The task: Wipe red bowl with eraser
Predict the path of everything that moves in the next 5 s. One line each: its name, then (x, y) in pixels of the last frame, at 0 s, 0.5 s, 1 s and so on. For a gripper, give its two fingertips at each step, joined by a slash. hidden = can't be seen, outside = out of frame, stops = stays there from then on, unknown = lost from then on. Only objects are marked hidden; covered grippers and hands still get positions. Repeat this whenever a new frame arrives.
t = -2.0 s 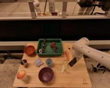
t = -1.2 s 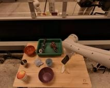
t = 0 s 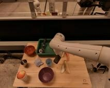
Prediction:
black eraser: (57, 59) (54, 58) (52, 56) (49, 55) (47, 53) (45, 52) (44, 51) (43, 49) (42, 49) (39, 48) (36, 48)
robot's right gripper: (60, 55)/(59, 54) (57, 53)/(56, 53) (54, 52)/(53, 52) (51, 51)/(50, 51) (49, 49)/(49, 49) (47, 48)/(47, 48) (47, 47)/(46, 47) (46, 46)/(45, 46) (45, 45)/(44, 45) (44, 45)/(43, 44) (37, 43)/(36, 43)

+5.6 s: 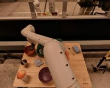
black eraser: (32, 47) (31, 48) (31, 49) (28, 49) (26, 51) (28, 51) (31, 51) (28, 51) (29, 51) (30, 51) (31, 51)
red bowl: (30, 51) (30, 51) (30, 51) (30, 51) (29, 52) (29, 53) (29, 53) (29, 53) stops
robot's right gripper: (34, 43)/(33, 43) (33, 44)/(32, 44) (32, 45)/(32, 45) (30, 45)/(29, 45) (28, 46)/(27, 46) (29, 47)/(29, 47) (33, 46)/(32, 46) (30, 46)/(29, 46) (28, 46)/(27, 46) (29, 49)/(28, 49) (33, 47)/(32, 47)

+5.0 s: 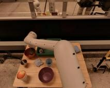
black eraser: (31, 51) (27, 51) (26, 51) (26, 51) (26, 51) (28, 51) (36, 50) (37, 50) stops
robot's right gripper: (33, 47)/(32, 47) (29, 46)/(28, 46) (27, 46)/(26, 46) (27, 46)/(26, 46) (27, 46)/(26, 46) (29, 46)/(28, 46) (37, 46)/(37, 46) (39, 46)/(38, 46) stops

